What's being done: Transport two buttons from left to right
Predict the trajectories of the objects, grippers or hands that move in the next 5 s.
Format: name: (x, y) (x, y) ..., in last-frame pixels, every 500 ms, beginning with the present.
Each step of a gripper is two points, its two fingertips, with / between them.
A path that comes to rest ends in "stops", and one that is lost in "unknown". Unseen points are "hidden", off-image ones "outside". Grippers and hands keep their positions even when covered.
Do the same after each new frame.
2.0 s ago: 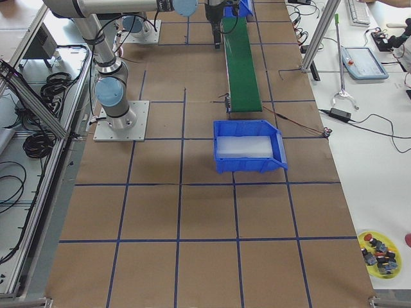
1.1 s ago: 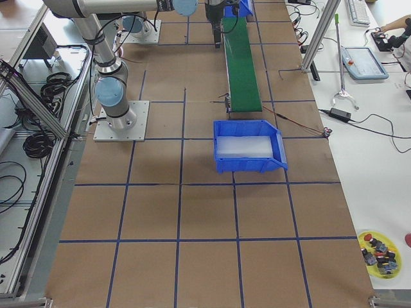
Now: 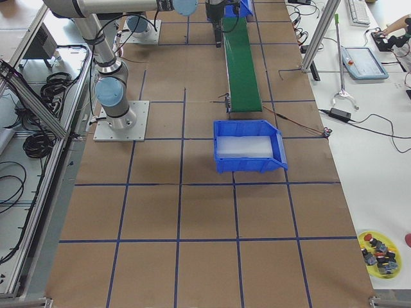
robot's left gripper: outside outside outside outside outside outside outside/(215, 5) (215, 3)/(214, 9) (215, 4)/(214, 10) (215, 6)/(215, 9) (217, 3)/(217, 6)

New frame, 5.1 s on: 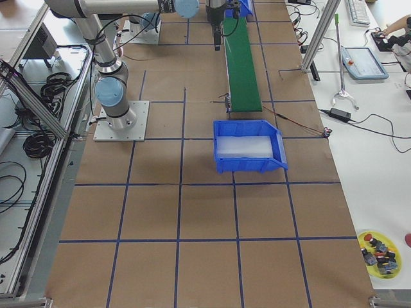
yellow-capped push button: hidden hidden hidden hidden hidden hidden hidden (236, 29) (236, 32) (237, 35) (237, 37)
robot's left gripper: (218, 1)/(218, 4) outside outside outside (233, 4)/(234, 7) (236, 20)/(237, 23) (236, 24)/(237, 28) (236, 23)/(237, 28) (236, 12)/(239, 19) outside/(233, 3) outside

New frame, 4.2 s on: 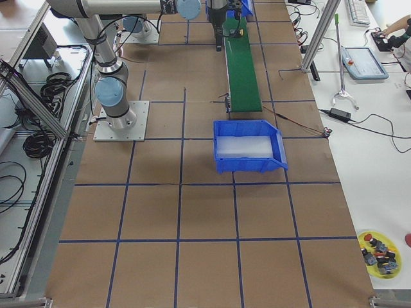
yellow-capped push button: (236, 33) (237, 36) (237, 38) (238, 41) (238, 43) (238, 45) (239, 47) (239, 49) (239, 52) (239, 54) (240, 56)
robot's left gripper: (234, 4)/(236, 12) outside outside outside outside outside outside outside/(227, 5) (228, 2)/(228, 9) (228, 4)/(229, 9) (230, 5)/(230, 8)

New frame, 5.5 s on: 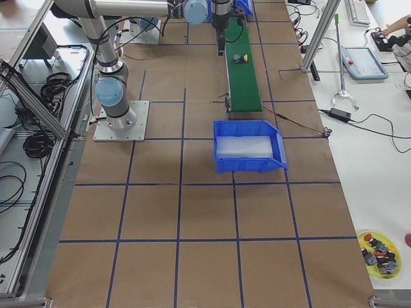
yellow-capped push button: (240, 58) (241, 61) (241, 64) (241, 66) (242, 68) (242, 71) (243, 74) (243, 77) (243, 80) (244, 84) (251, 84)
robot's left gripper: outside outside outside outside (233, 9)/(234, 12) (232, 18)/(233, 21) (232, 17)/(234, 22) (234, 3)/(236, 10) outside outside outside
robot's right gripper: (220, 43)/(221, 56) (229, 50)/(231, 62) (237, 59)/(239, 70) (242, 63)/(243, 75) (244, 67)/(246, 79) (246, 68)/(248, 80) (245, 69)/(246, 81) (243, 72)/(244, 84) (242, 74)/(243, 86) (243, 83)/(244, 88) (250, 83)/(250, 88)

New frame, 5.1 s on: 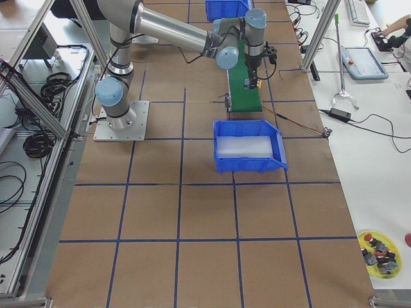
yellow-capped push button: (252, 83) (252, 106) (249, 126) (241, 139) (236, 145) stops
red-capped push button: hidden hidden (236, 37) (236, 39) (237, 41) (237, 44) (237, 46) (238, 49) (238, 51) (239, 54) (239, 57)
robot's right gripper: (251, 83)/(252, 88) (255, 100)/(258, 106) (247, 127)/(250, 133) (238, 139)/(241, 146) (234, 145)/(236, 151) (232, 146)/(235, 152) (233, 139)/(239, 154) (237, 132)/(243, 148) (246, 105)/(248, 122) (246, 75)/(248, 89) (240, 56)/(241, 68)

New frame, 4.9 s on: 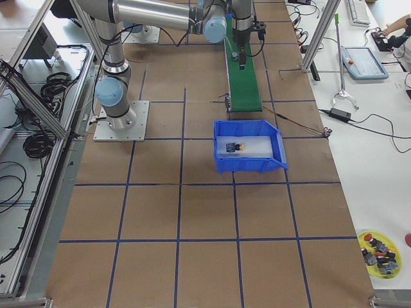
red-capped push button: (239, 56) (239, 59) (240, 61) (240, 64) (240, 66) (241, 69) (241, 72) (242, 75) (242, 78) (243, 81) (245, 81)
robot's right gripper: (241, 57)/(242, 69) (239, 54)/(240, 66) (238, 54)/(239, 66) (239, 55)/(240, 67) (241, 55)/(243, 67) (240, 61)/(241, 74) (240, 66)/(240, 78) (241, 66)/(242, 78) (240, 70)/(241, 82) (240, 75)/(240, 86) (242, 82)/(242, 87)

